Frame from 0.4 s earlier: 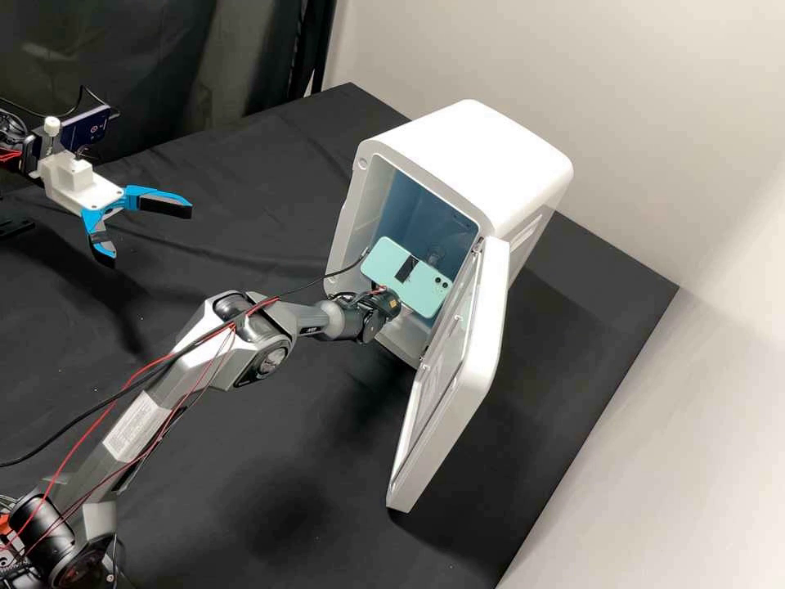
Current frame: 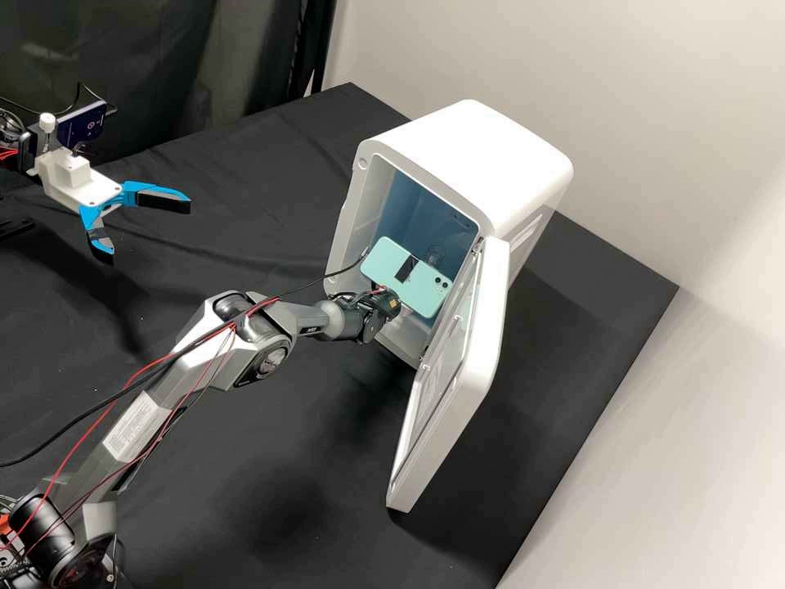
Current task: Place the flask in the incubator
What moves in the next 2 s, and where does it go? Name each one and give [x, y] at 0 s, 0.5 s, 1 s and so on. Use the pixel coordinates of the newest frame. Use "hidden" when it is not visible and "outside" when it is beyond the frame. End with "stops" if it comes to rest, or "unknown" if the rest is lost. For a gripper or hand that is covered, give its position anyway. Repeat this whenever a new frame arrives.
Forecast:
robot's right gripper: [433, 298] [432, 301] [433, 293] [420, 296] [379, 310]

